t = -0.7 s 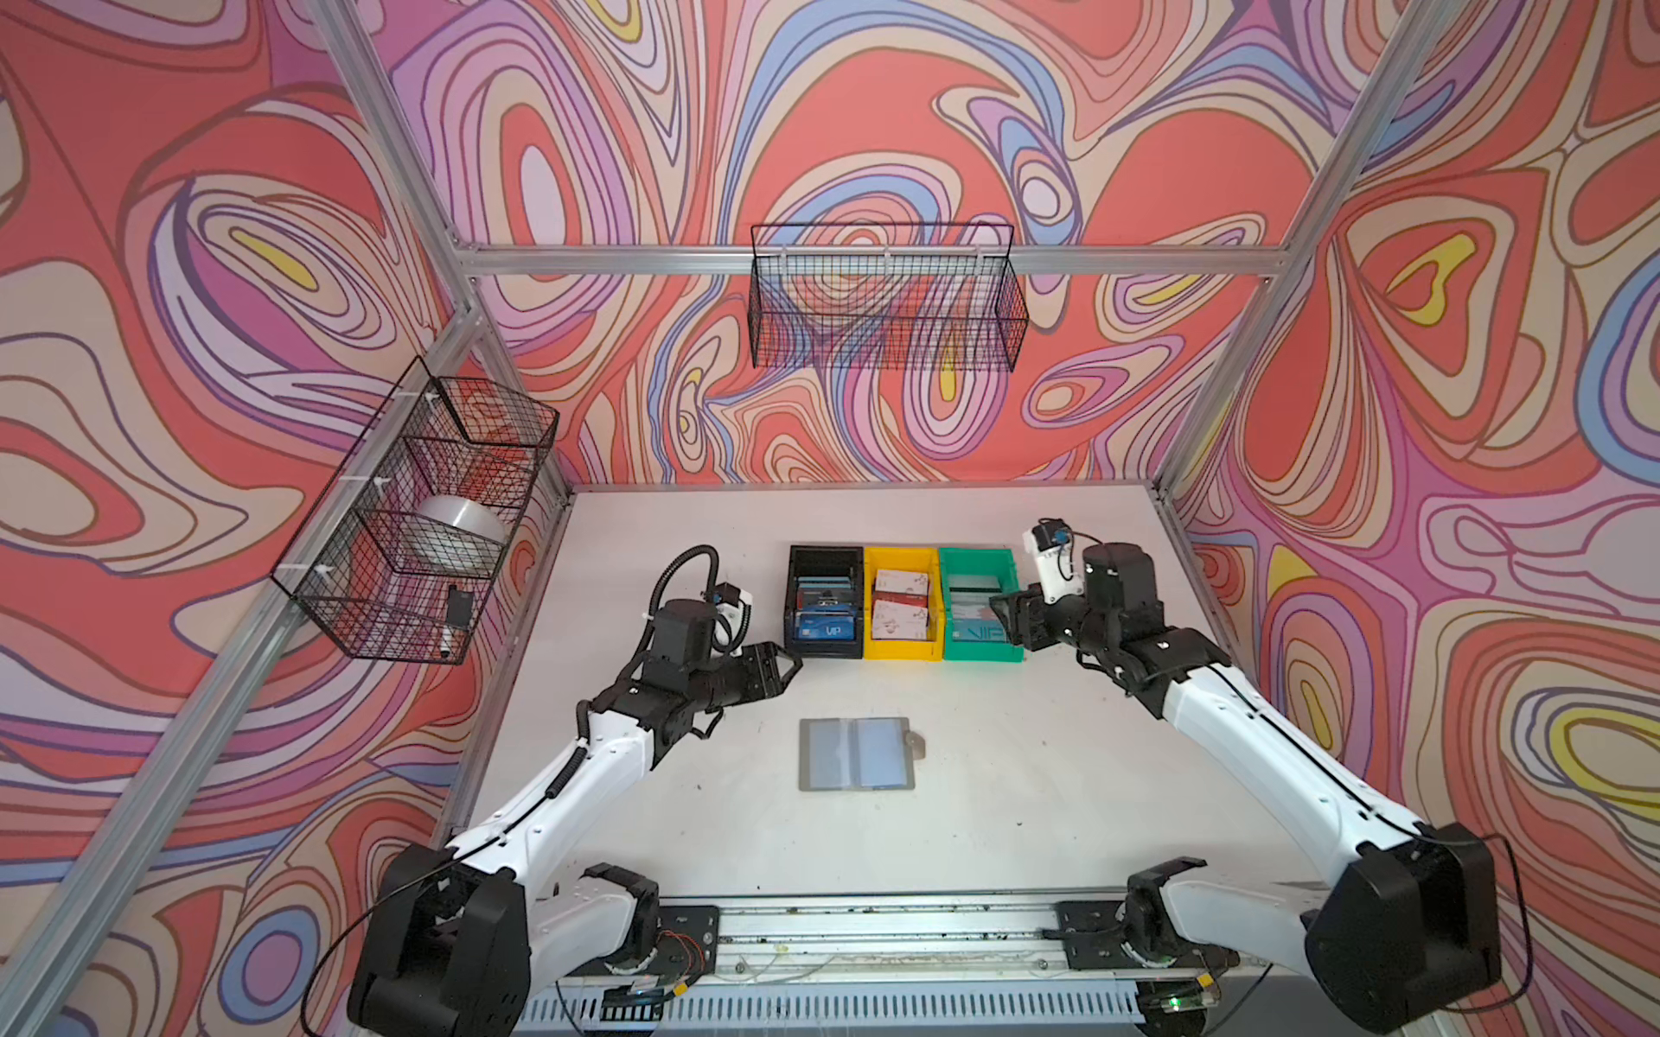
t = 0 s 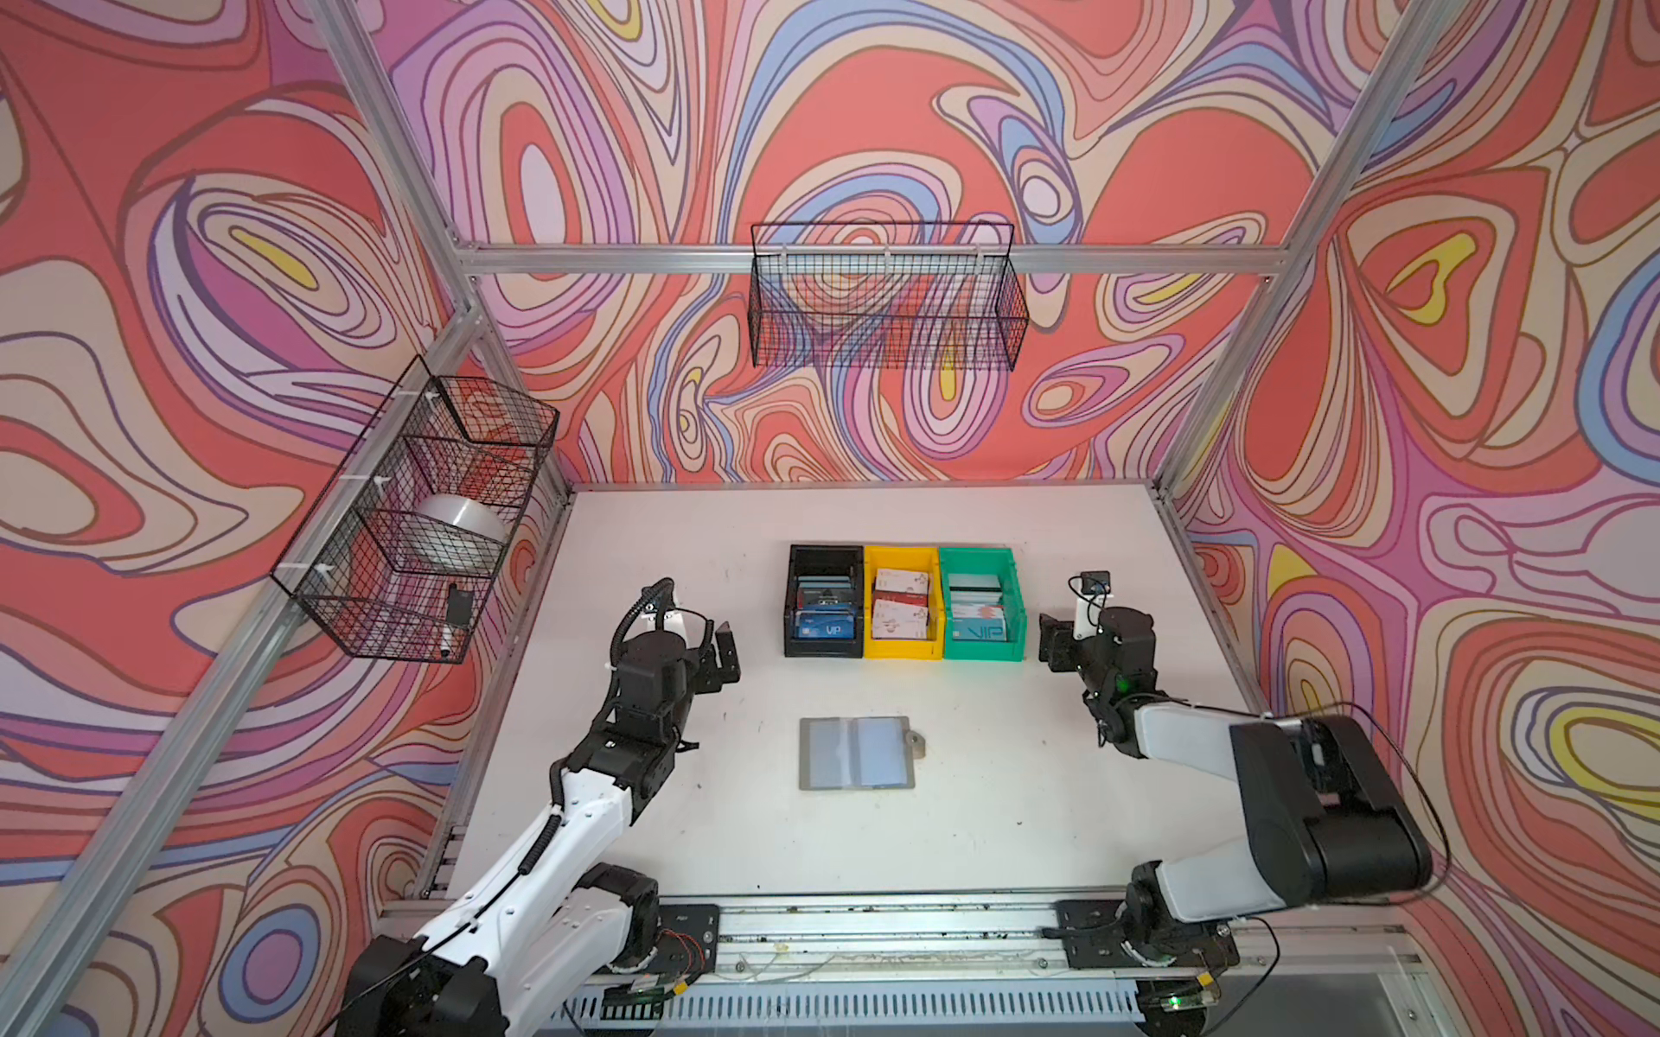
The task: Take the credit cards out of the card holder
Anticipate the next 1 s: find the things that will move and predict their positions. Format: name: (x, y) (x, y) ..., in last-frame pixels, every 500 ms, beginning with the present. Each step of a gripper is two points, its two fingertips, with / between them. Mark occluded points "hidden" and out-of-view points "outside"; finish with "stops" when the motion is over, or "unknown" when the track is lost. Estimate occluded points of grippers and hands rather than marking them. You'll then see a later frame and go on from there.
robot's left gripper: (659, 631)/(724, 624) (610, 656)/(674, 644) (634, 637)/(695, 633)

